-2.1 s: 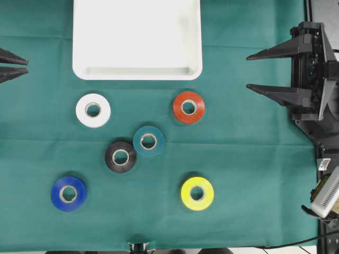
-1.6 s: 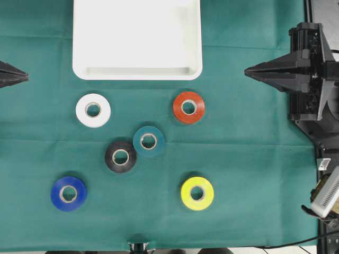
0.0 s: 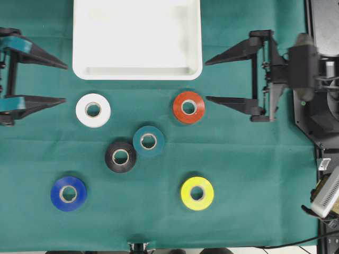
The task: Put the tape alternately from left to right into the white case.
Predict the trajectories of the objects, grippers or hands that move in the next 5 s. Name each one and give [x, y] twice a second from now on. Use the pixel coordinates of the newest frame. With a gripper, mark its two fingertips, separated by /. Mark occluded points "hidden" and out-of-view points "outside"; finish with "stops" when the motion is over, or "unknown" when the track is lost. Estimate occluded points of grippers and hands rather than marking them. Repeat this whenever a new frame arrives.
robot's left gripper: [66, 63]/[63, 105] [93, 67]/[91, 106] [98, 69]/[97, 107] stops
robot's right gripper: [210, 102]/[209, 61] [190, 105]/[189, 66] [179, 106]/[179, 68] [179, 106]/[179, 68] [181, 107]/[181, 70] [190, 123]/[188, 87] [194, 125]/[192, 90] [194, 128]/[193, 95] [195, 130]/[195, 99] [192, 131]/[192, 101] [189, 133]/[191, 103]

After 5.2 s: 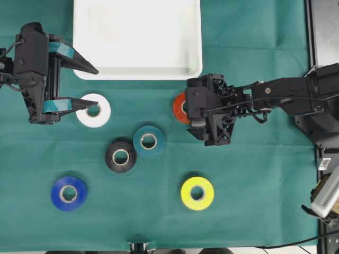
red tape roll: [189, 107] [189, 107] [188, 107] [182, 115] [175, 116] [160, 101] [149, 77] [142, 55] [141, 52] [140, 53] [130, 57]
robot's right gripper: [189, 133]/[191, 103] [189, 120]/[190, 114] [189, 120]/[189, 116] [184, 130]/[184, 126] [179, 132]/[179, 128] [165, 118]/[164, 113] [142, 91]/[142, 87] [142, 70]/[142, 66] [141, 67]/[141, 63] [141, 68]/[141, 63] [139, 79]/[142, 52]

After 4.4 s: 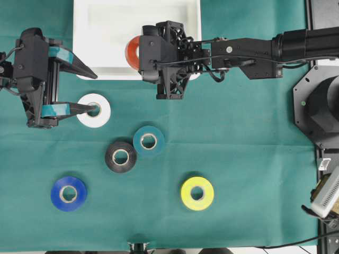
red tape roll: [141, 53] [131, 56] [127, 57] [125, 56] stops
robot's left gripper: [96, 75]/[94, 112] [96, 75]/[94, 112] [96, 74]/[94, 112] [96, 75]/[94, 112] [96, 75]/[94, 112] [96, 75]/[94, 112] [96, 75]/[94, 112] [103, 82]/[101, 119] [108, 89]/[105, 125] [115, 95]/[115, 129] [127, 102]/[126, 136]
robot's right gripper: [141, 67]/[141, 63] [139, 79]/[142, 52] [140, 79]/[143, 52] [146, 88]/[148, 60] [161, 101]/[161, 73] [182, 103]/[181, 74] [201, 105]/[200, 75] [203, 106]/[203, 77] stops

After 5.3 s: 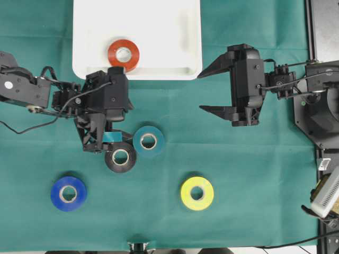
teal tape roll: [148, 141] [148, 141] [148, 141] [148, 141] [148, 141] [147, 140] [151, 133] [156, 125] [165, 99] [170, 78] [171, 66]
robot's left gripper: [132, 105]/[132, 139] [142, 110]/[141, 142] [148, 113]/[149, 145] [150, 116]/[151, 146] [151, 127]/[151, 136] [149, 127]/[149, 136] [153, 127]/[153, 136] [157, 114]/[157, 123] [170, 86]/[171, 94] [171, 57]/[173, 66] [172, 46]/[174, 54]

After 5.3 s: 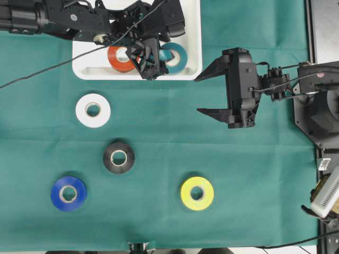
teal tape roll: [172, 58] [171, 54] [170, 50] stops
robot's left gripper: [170, 41]/[175, 60] [168, 36]/[177, 66] [171, 43]/[178, 75] [172, 74]/[174, 107] [160, 87]/[161, 121] [161, 87]/[161, 121] [160, 87]/[161, 121] [150, 89]/[150, 123] [127, 87]/[127, 122] [121, 85]/[121, 120] [122, 85]/[121, 119]
robot's right gripper: [199, 110]/[199, 82] [199, 110]/[199, 82] [199, 109]/[199, 82] [199, 110]/[199, 82] [199, 110]/[199, 82] [199, 110]/[199, 82] [199, 110]/[199, 82] [199, 110]/[199, 82] [199, 110]/[199, 82] [197, 110]/[197, 83] [194, 114]/[193, 87]

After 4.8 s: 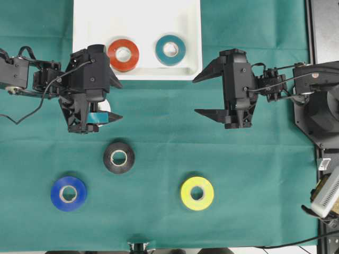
black tape roll: [119, 158] [119, 158] [119, 158] [119, 158] [119, 158] [119, 158] [119, 158] [118, 156] [118, 155] [126, 167] [133, 174]
robot's right gripper: [197, 110]/[197, 83] [184, 132]/[182, 104] [170, 157]/[165, 129] [160, 167]/[154, 140] [139, 181]/[133, 154] [126, 185]/[121, 159] [126, 183]/[121, 157] [123, 171]/[121, 163] [121, 167]/[120, 163] [130, 183]/[129, 180] [139, 186]/[137, 183]

